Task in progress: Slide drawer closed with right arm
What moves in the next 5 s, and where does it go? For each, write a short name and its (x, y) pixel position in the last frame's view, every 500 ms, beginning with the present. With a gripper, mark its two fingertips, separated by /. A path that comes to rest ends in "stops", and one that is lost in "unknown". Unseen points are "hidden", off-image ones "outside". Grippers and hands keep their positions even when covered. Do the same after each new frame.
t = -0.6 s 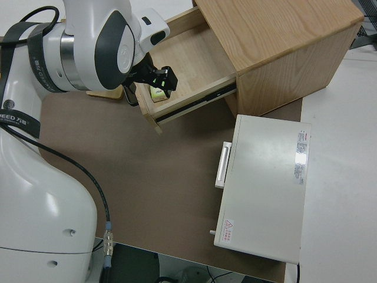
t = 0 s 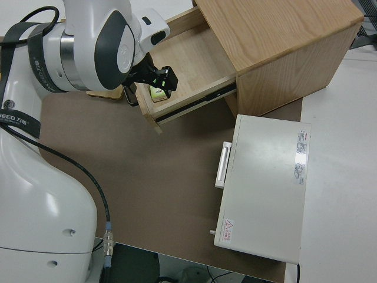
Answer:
wooden drawer with black handle: (179, 67) (179, 67) (179, 67) (179, 67) (179, 67) (179, 67) (179, 67) (179, 67) (179, 67) (182, 66) (190, 63)
small green carton: (158, 88) (158, 88) (158, 88) (158, 88) (158, 88) (158, 88) (158, 88) (158, 88) (158, 88) (161, 87) (169, 83)
black robot gripper: (168, 97)/(174, 87) (164, 98)/(169, 91) (160, 100)/(164, 95) (146, 101)/(149, 96) (125, 101)/(128, 96) (104, 101)/(107, 97) (94, 105)/(97, 101) (85, 110)/(88, 106) (93, 111)/(97, 107) (114, 106)/(118, 103) (127, 97)/(132, 94)

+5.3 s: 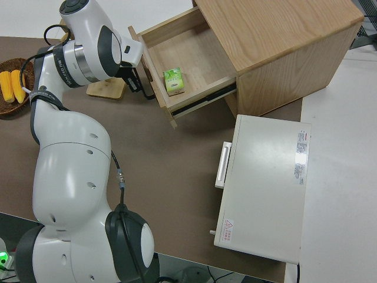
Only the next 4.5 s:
wooden drawer with black handle: (194, 61) (216, 51) (230, 45) (244, 39) (253, 35) (257, 33) stops
small green carton: (174, 81) (195, 72) (208, 66) (221, 60) hidden hidden hidden hidden hidden hidden
black robot gripper: (134, 92)/(140, 90) (157, 84)/(162, 81) (174, 83)/(179, 80) (191, 82)/(196, 79) (202, 82)/(208, 79) (199, 82)/(205, 78) (182, 81)/(188, 76) (164, 80)/(171, 75) (145, 86)/(150, 79) (125, 93)/(129, 86)

